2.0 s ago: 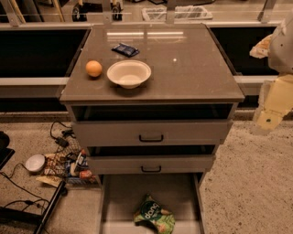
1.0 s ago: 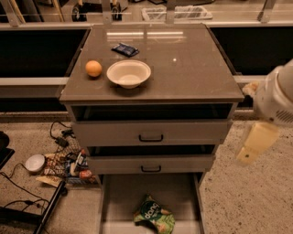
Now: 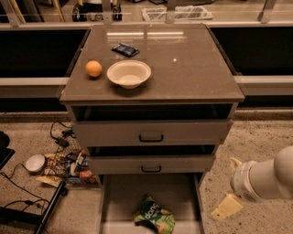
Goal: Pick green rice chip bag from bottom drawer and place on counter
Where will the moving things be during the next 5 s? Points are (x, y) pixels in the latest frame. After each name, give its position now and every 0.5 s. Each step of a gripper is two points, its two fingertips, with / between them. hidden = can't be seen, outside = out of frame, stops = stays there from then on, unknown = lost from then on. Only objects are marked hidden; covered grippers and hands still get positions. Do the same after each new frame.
robot gripper: (213, 218)/(230, 159) (207, 210)/(230, 154) (206, 211)/(228, 156) (196, 215)/(219, 169) (183, 219)/(204, 179) (170, 223)/(189, 187) (160, 229)/(179, 196) (153, 230)/(168, 200) (149, 229)/(164, 202) (147, 228)/(160, 202) (144, 226)/(155, 204)

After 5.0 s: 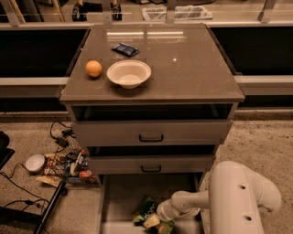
green rice chip bag: (154, 216) (153, 218) (153, 217) (154, 215) (155, 212) (156, 212) (158, 222) (158, 217) (157, 202) (163, 183) (169, 163)
robot gripper: (144, 226)/(155, 204) (146, 223)/(151, 211) (147, 220)/(151, 212) (149, 216)/(152, 209) (150, 212)/(153, 206) (151, 214)/(154, 207) (153, 226)/(156, 218) (152, 219)/(155, 212) (150, 202)/(153, 195) (155, 182)/(158, 174) (159, 162)/(163, 154)

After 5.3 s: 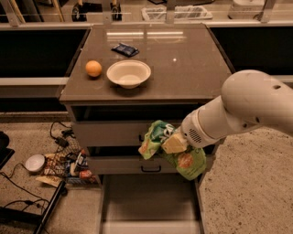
green rice chip bag: (173, 150) (175, 139) (183, 109) (190, 76) (189, 47) (192, 26) (197, 20) (202, 34) (202, 41) (200, 44) (181, 65)
robot gripper: (163, 149)/(166, 140) (165, 138)/(168, 129) (172, 108)/(174, 99) (178, 75)/(179, 66) (177, 46)/(179, 37) (181, 26)/(182, 18) (187, 17)/(188, 10) (192, 32)/(192, 25) (192, 39)/(192, 30) (190, 41)/(190, 31) (180, 45)/(189, 28)

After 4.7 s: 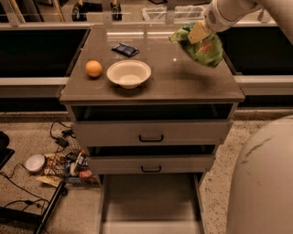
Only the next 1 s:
green rice chip bag: (199, 45) (181, 65) (181, 65)
robot gripper: (189, 42)/(190, 31) (179, 43)/(188, 25) (177, 37)/(186, 18)

